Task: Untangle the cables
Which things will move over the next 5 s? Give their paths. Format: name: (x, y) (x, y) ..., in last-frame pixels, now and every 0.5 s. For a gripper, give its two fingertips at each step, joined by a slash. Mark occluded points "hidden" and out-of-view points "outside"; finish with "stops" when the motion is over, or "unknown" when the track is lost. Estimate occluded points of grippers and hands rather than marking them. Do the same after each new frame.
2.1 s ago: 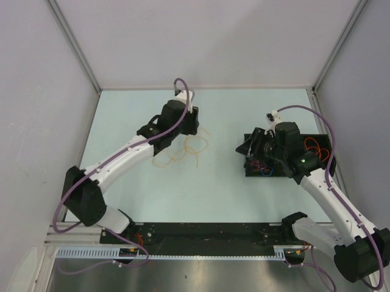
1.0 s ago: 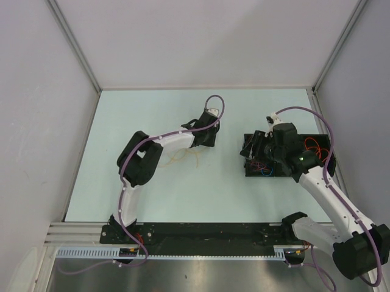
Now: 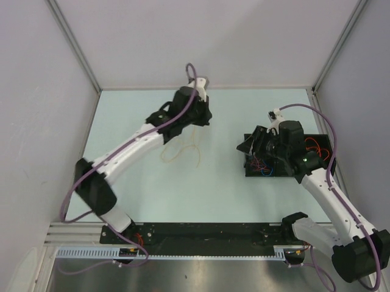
yellow cable: (186, 147) (208, 127) (203, 144) (205, 148) (203, 158) (202, 158) (202, 158) (203, 156) (205, 150) (249, 109) (282, 120)
robot's left gripper: (212, 116)/(212, 116) (209, 86)/(209, 86) (210, 118)/(210, 118) (203, 137)/(203, 137) (200, 144)/(200, 144) (199, 142)/(199, 142) (199, 142)/(199, 142) (200, 141)/(200, 141) (204, 142)/(204, 142) (251, 124)/(251, 124) (295, 125)/(295, 125)
robot's right gripper: (238, 147)/(245, 149) (232, 140)/(239, 140) (228, 130)/(237, 127) (214, 136)/(227, 141) (213, 138)/(225, 145) (218, 147)/(231, 151) (217, 153)/(230, 157) (220, 148)/(223, 149) (224, 141)/(224, 141) (263, 102)/(263, 102) (297, 114)/(297, 114)

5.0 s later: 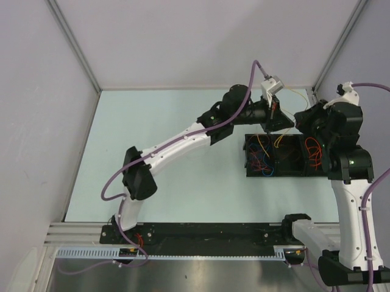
yellow cable: (283, 120) (294, 135) (296, 140) (296, 141) (295, 142) (293, 142) (291, 143) (290, 146) (289, 150) (289, 153) (290, 153)
robot's left gripper: (295, 125)/(295, 125) (315, 139)/(315, 139) (321, 141)/(321, 141) (320, 144)/(320, 144) (306, 145)/(306, 145) (292, 140)/(292, 140) (298, 126)/(298, 126) (290, 149)/(290, 149) (286, 148)/(293, 151) (277, 135)/(288, 140) (224, 135)/(236, 139)
robot's right gripper: (297, 114)/(297, 114) (315, 131)/(315, 131) (320, 133)/(320, 133) (320, 134)/(320, 134) (312, 138)/(312, 138) (303, 142)/(303, 142) (310, 131)/(310, 131) (304, 151)/(304, 151) (302, 163)/(302, 163) (293, 163)/(293, 163) (292, 153)/(299, 160)

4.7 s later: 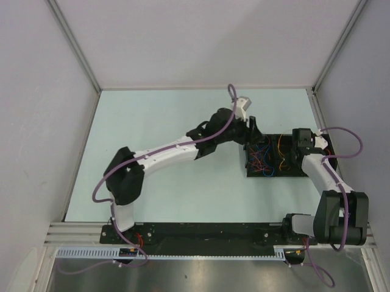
white cable: (195, 143) (195, 143) (195, 143) (196, 145) (196, 147) (198, 153) (202, 163) (204, 167) stops
robot's left gripper: (253, 133)/(264, 137) (207, 137)/(221, 141) (189, 139)/(206, 145) (200, 133)/(216, 137) (201, 137)/(215, 140) (214, 144)/(214, 144) (217, 159)/(217, 159) (211, 160)/(211, 160) (196, 166)/(210, 175) (182, 172)/(198, 179) (144, 163)/(164, 165)
robot's right gripper: (290, 163)/(290, 163) (287, 150)/(298, 158) (263, 147)/(277, 152) (264, 149)/(279, 155) (262, 152)/(277, 157) (262, 152)/(277, 157) (258, 151)/(274, 155) (235, 152)/(247, 158) (226, 158)/(238, 164) (226, 164)/(239, 166) (200, 181)/(214, 173)

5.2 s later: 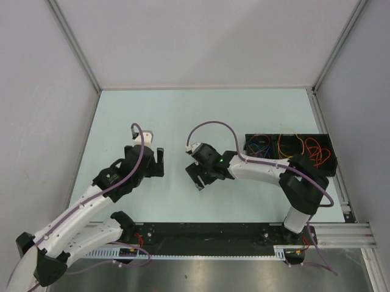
white cable: (205, 169) (205, 169) (205, 169) (209, 164) (217, 138) (245, 102) (292, 98) (305, 123) (318, 146) (320, 154) (319, 153)
robot's right gripper: (198, 185)/(211, 176) (198, 183)/(210, 173) (200, 179)/(200, 179) (195, 154)/(195, 154) (207, 118)/(207, 118) (245, 76)/(245, 76) (300, 65)/(300, 65) (322, 89)/(322, 89) (336, 106)/(336, 106) (343, 121)/(343, 121) (340, 119)/(340, 119)

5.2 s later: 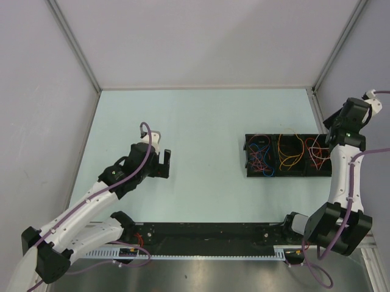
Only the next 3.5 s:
robot's right gripper: (333, 121)/(333, 121) (322, 131)/(322, 131) (313, 142)/(313, 142) (307, 141)/(308, 142) (298, 126)/(314, 140) (249, 121)/(269, 125) (232, 125)/(252, 124) (237, 126)/(256, 130)

